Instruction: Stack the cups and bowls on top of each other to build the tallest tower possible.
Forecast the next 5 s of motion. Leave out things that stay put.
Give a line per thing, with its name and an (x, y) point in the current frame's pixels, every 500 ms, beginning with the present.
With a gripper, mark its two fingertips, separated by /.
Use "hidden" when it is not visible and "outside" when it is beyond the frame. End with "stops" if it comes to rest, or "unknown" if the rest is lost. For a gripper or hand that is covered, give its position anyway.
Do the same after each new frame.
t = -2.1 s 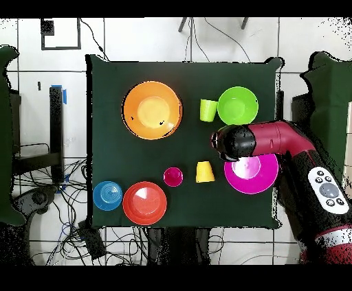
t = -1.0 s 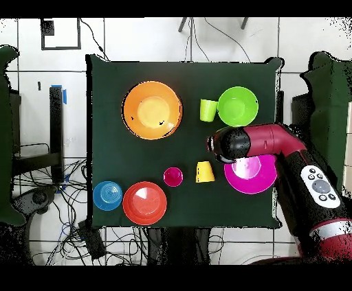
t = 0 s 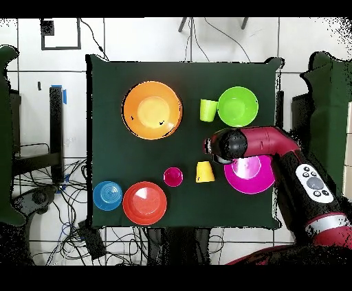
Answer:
red cup: hidden hidden hidden hidden hidden hidden (209, 157) (207, 150) (193, 139) (172, 132) (149, 126)
magenta bowl: (251, 168) (257, 176) stops
gripper: (210, 146)/(220, 146) (221, 144)/(222, 144) (227, 139)/(227, 139) (228, 135)/(228, 135) (225, 136)/(225, 136) (210, 151)/(210, 151) (199, 158)/(199, 158) (198, 151)/(198, 151) (182, 140)/(182, 140) (161, 134)/(161, 134) (139, 128)/(139, 128)

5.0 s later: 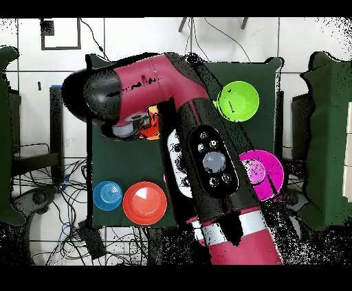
red cup: (149, 126) (139, 119) (137, 116) hidden hidden hidden hidden hidden hidden hidden hidden
gripper: (139, 128)/(139, 128) (126, 121)/(126, 121) (128, 117)/(128, 117) (138, 121)/(138, 121) (144, 122)/(144, 122) (148, 123)/(148, 123) (151, 125)/(151, 125) (148, 124)/(148, 124) (146, 124)/(146, 124) (146, 122)/(146, 122) (145, 120)/(145, 120)

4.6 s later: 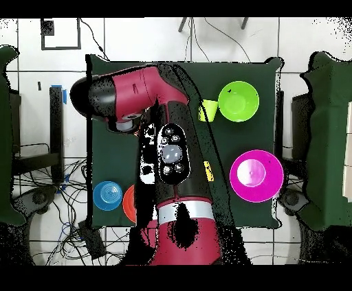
gripper: (146, 121)/(146, 121) (146, 121)/(146, 121) (146, 123)/(146, 123) (146, 123)/(146, 123) (145, 122)/(145, 122) (144, 118)/(144, 118) (142, 117)/(142, 117) (142, 117)/(142, 117) (142, 114)/(142, 114) stops

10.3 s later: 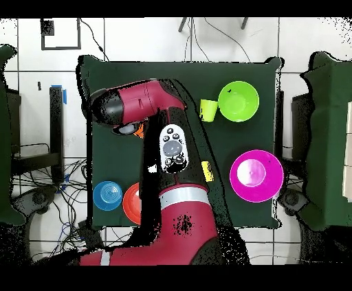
gripper: (141, 118)/(141, 118) (141, 118)/(141, 118) (141, 118)/(141, 118) (141, 118)/(141, 118) (141, 117)/(141, 117) (137, 118)/(146, 116) (136, 117)/(147, 116) (136, 116)/(147, 115) (135, 115)/(147, 113) (134, 112)/(145, 110) (131, 107)/(143, 105)

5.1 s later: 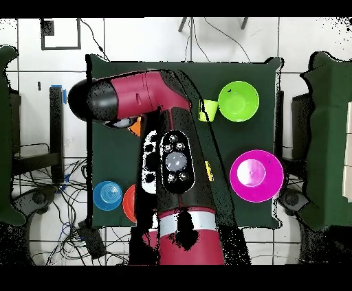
gripper: (130, 104)/(143, 103) (136, 100)/(149, 99) (143, 98)/(157, 98) (169, 88)/(183, 90) (202, 76)/(216, 79) (212, 69)/(225, 73) (215, 70)/(227, 74) (214, 73)/(226, 77) (215, 75)/(227, 79) (223, 78)/(236, 82) (241, 86)/(255, 92)

